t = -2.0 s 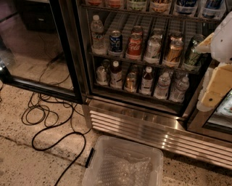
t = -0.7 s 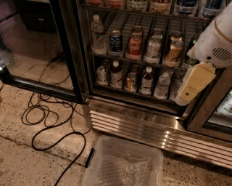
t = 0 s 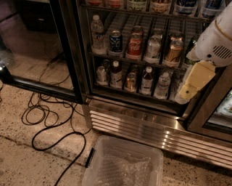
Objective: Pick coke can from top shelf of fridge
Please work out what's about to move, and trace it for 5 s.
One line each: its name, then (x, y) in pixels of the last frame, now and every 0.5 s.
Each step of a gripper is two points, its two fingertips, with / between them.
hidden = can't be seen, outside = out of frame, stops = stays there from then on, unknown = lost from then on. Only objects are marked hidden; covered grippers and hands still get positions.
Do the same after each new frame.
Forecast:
robot gripper: (179, 101)/(187, 56) (152, 95)/(169, 53) (129, 87)/(152, 50) (127, 86)/(149, 49) (116, 84)/(140, 48) (108, 74)/(131, 41) (104, 71)/(127, 40) (94, 65)/(118, 35) (85, 58)/(109, 30) (84, 54)/(108, 27) (78, 48)/(103, 22)

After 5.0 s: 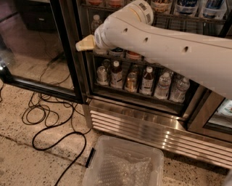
robot gripper: (78, 48)/(103, 22) (73, 35)/(99, 12) (72, 29)/(97, 8) (71, 24)/(97, 5) (71, 16)/(97, 2) (70, 9)/(97, 0) (69, 7)/(96, 0) (68, 3)/(95, 0) (68, 1)/(95, 0) (72, 0)/(98, 0) outside

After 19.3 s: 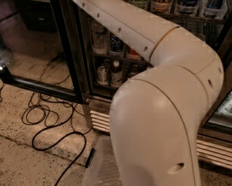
red coke can: hidden hidden hidden hidden hidden hidden hidden (100, 1) (106, 16) (108, 22) (110, 37)
robot gripper: outside outside outside outside outside outside outside outside (96, 8)/(116, 15) (97, 15)/(117, 22) (100, 29)/(119, 37)

